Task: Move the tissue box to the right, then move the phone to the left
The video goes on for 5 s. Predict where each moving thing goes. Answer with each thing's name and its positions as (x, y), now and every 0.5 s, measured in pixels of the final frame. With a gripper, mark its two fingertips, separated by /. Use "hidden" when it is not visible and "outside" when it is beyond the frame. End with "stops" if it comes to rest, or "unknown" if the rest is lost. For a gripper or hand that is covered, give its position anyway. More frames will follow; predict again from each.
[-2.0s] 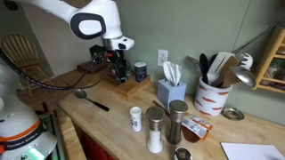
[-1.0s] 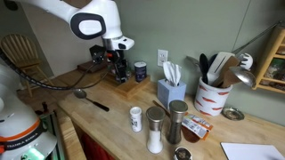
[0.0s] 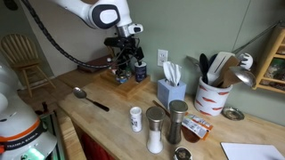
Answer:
blue tissue box: (171, 89) (171, 89) (172, 89) (175, 90) (177, 91) stops
gripper: (140, 65)/(130, 63) (149, 74)/(139, 71) (158, 79)/(148, 75) (161, 83)/(151, 79) (167, 86)/(156, 82) (165, 78)/(154, 75) (165, 79)/(155, 75) (170, 80)/(160, 77) (173, 82)/(163, 79) (175, 83)/(165, 80) (175, 83)/(166, 80)

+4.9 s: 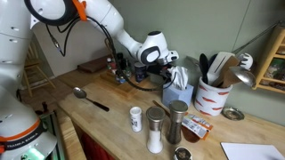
gripper: (175, 82)/(165, 79) (175, 83)/(168, 81) (174, 83)/(167, 81) (167, 81)/(160, 79) (160, 79)/(154, 77) (159, 77)/(152, 75) (159, 78)/(152, 75) (159, 79)/(153, 77) (160, 79)/(152, 77) (161, 79)/(151, 76) (159, 81)/(148, 78)

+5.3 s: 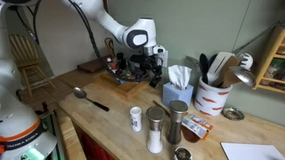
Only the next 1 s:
gripper: (157, 80)/(146, 77) (152, 72)/(140, 68) (145, 61)/(134, 58)

